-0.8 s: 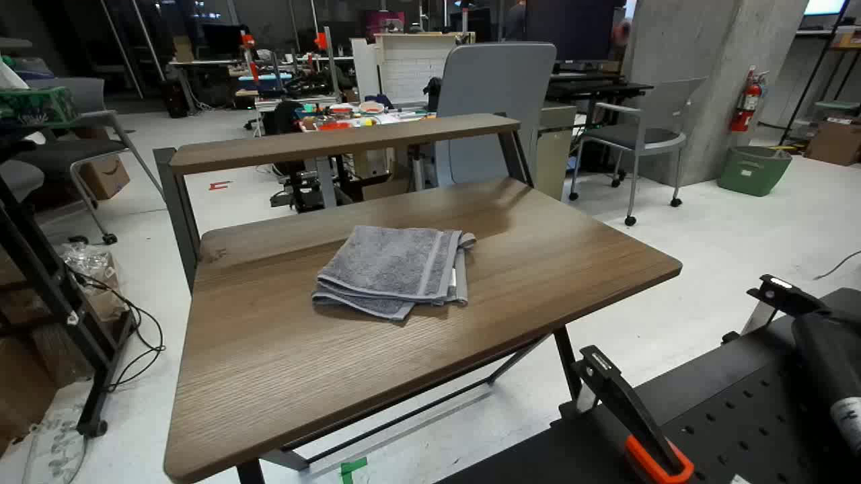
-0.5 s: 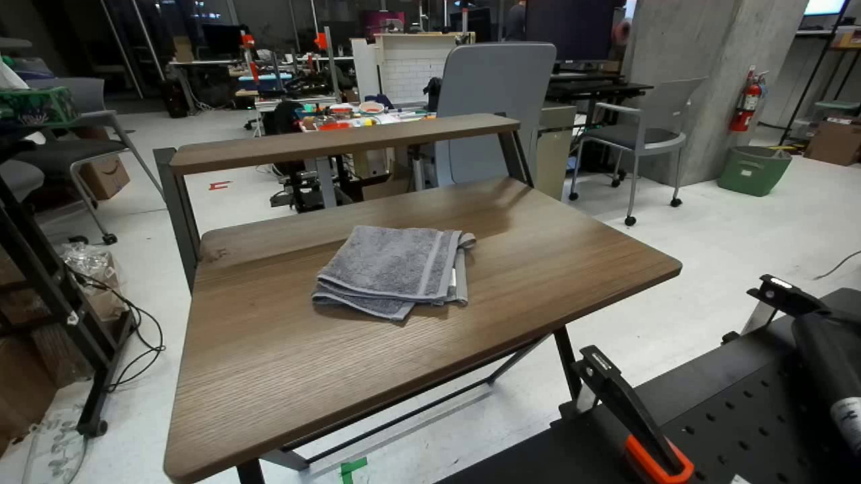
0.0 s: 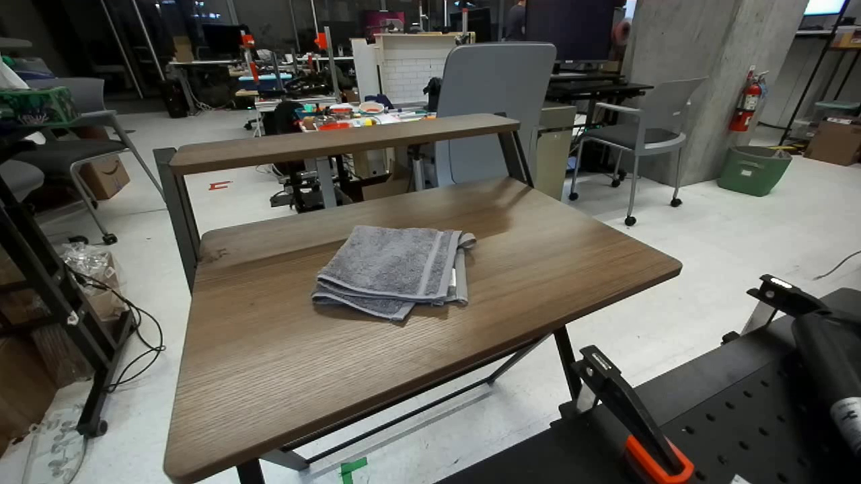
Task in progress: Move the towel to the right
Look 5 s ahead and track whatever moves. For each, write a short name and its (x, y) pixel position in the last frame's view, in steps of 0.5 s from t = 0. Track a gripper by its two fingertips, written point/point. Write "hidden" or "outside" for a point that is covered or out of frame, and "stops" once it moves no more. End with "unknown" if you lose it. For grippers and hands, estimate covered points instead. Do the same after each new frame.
folded gray towel: (396, 270) (396, 270) (396, 270) (396, 270) (396, 270) (396, 270) (396, 270) (396, 270) (399, 269) (427, 259) (488, 240)
gripper: outside outside (620, 67)/(498, 58) (547, 155)/(445, 155) (508, 204)/(414, 207) (484, 233)/(401, 238) (457, 249)/(386, 248) (434, 257)/(369, 253) (423, 272)/(362, 265) (450, 266)/(393, 258) (515, 250)/(463, 242)

